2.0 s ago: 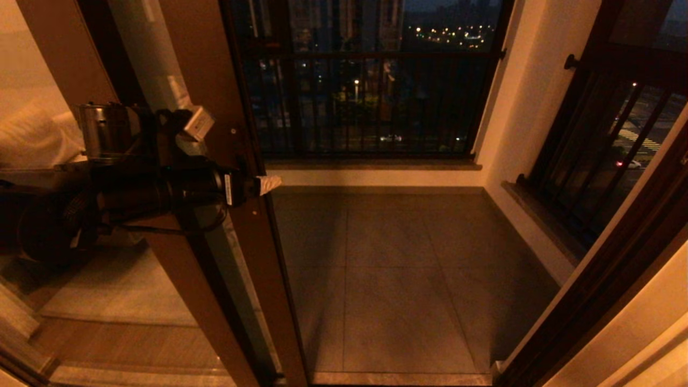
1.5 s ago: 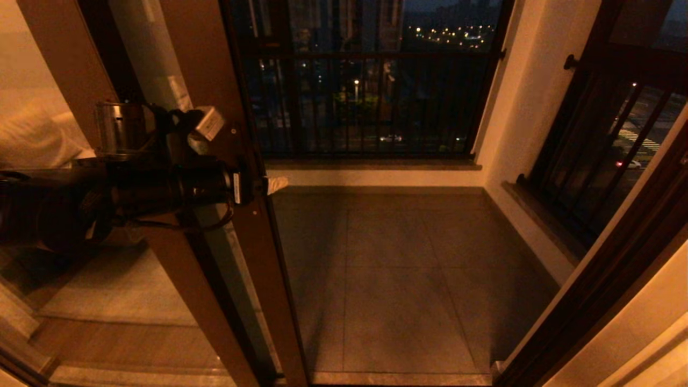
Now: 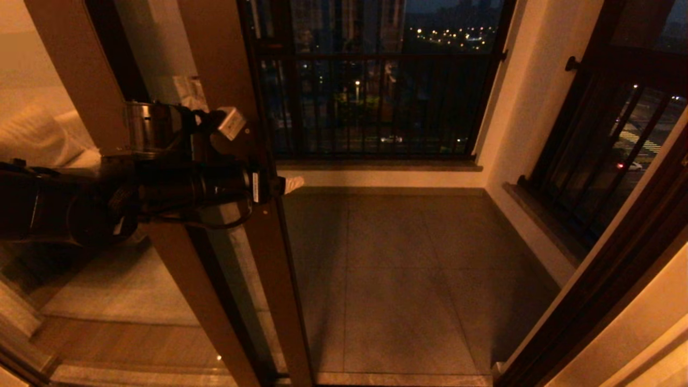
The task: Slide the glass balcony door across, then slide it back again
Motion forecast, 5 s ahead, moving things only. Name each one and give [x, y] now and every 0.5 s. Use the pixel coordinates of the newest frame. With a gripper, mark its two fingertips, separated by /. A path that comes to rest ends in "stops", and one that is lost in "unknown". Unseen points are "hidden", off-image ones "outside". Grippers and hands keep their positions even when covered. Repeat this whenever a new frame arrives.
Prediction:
brown-framed sliding glass door: [209, 178] [219, 178] [225, 178] [232, 178] [238, 178] [239, 178] [244, 178] [249, 178] [254, 178] [259, 178] [263, 178]
left gripper: [303, 181]/[299, 178] [321, 186]/[317, 183] [335, 187]/[331, 185] [349, 190]/[346, 187] [359, 192]/[356, 189] [364, 192]/[361, 188] [372, 193]/[368, 190] [381, 193]/[377, 190] [390, 195]/[387, 192] [400, 194]/[397, 190] [408, 194]/[404, 191]

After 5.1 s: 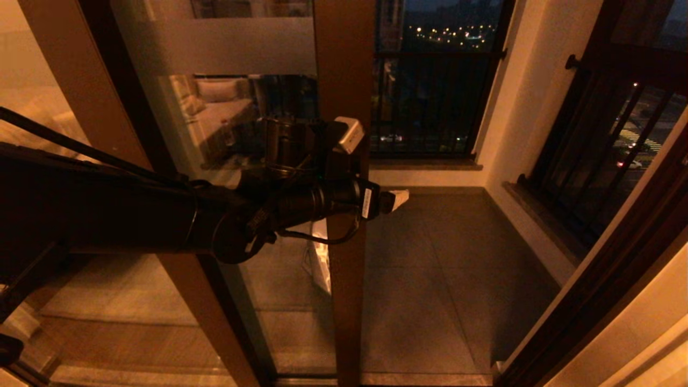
brown-framed sliding glass door: [263, 178] [269, 178] [274, 178] stops
left gripper: [409, 195]/[405, 191] [418, 196]/[415, 192] [428, 198]/[425, 194] [433, 198]/[430, 194] [363, 192]/[358, 188] [293, 185]/[287, 181] outside outside outside outside outside

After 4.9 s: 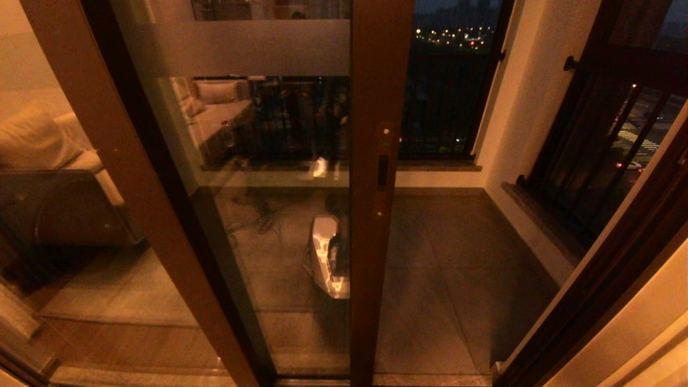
right gripper: outside outside outside outside outside outside outside [448, 193]/[451, 190] [412, 193]/[415, 189] [390, 182]/[393, 179] [381, 183]/[384, 180]

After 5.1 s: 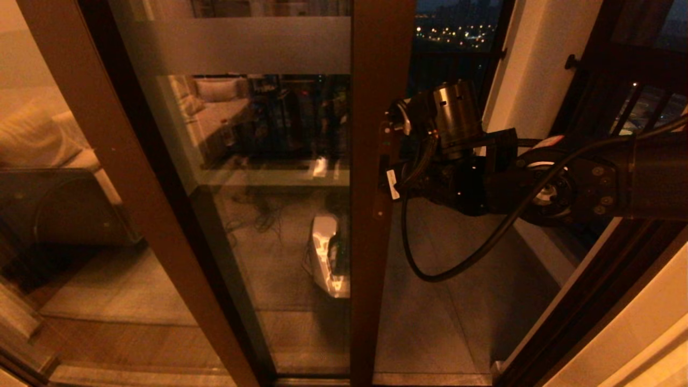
brown-framed sliding glass door: [279, 178] [279, 178] [279, 178] [279, 178] [280, 178] [282, 178] [284, 178] [291, 178] [299, 178] [304, 178] [305, 178]
right gripper: [380, 184]/[383, 181] [378, 180]/[382, 177] [380, 179]/[382, 176] [381, 178]/[383, 175] [381, 178]/[384, 174] [383, 177]/[385, 174] [387, 178]/[389, 175] [400, 182]/[402, 179] [413, 182]/[416, 179] [423, 183]/[425, 179] [433, 183]/[436, 180]

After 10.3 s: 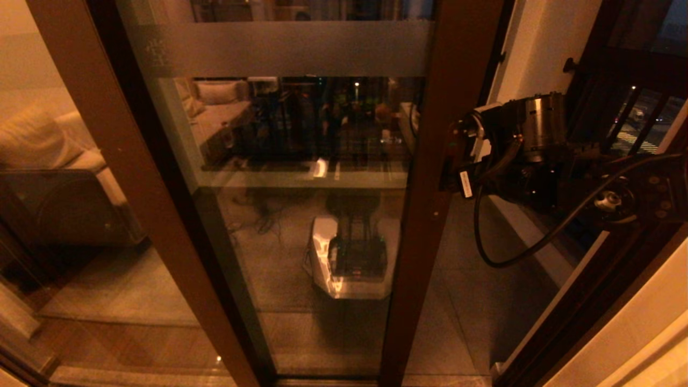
brown-framed sliding glass door: [316, 180] [318, 180] [323, 180] [328, 180] [333, 180] [338, 180] [342, 180] [348, 179] [352, 178] [356, 178] [360, 178]
right gripper: [442, 182]/[444, 178] [445, 182]/[447, 179] [452, 183]/[454, 180] [462, 183]/[464, 180] [470, 184]/[472, 181] [478, 184]/[480, 181] [487, 184]/[489, 181] [497, 184]/[499, 181] [503, 188]/[505, 185] [509, 188]/[511, 185] [516, 187]/[519, 183]

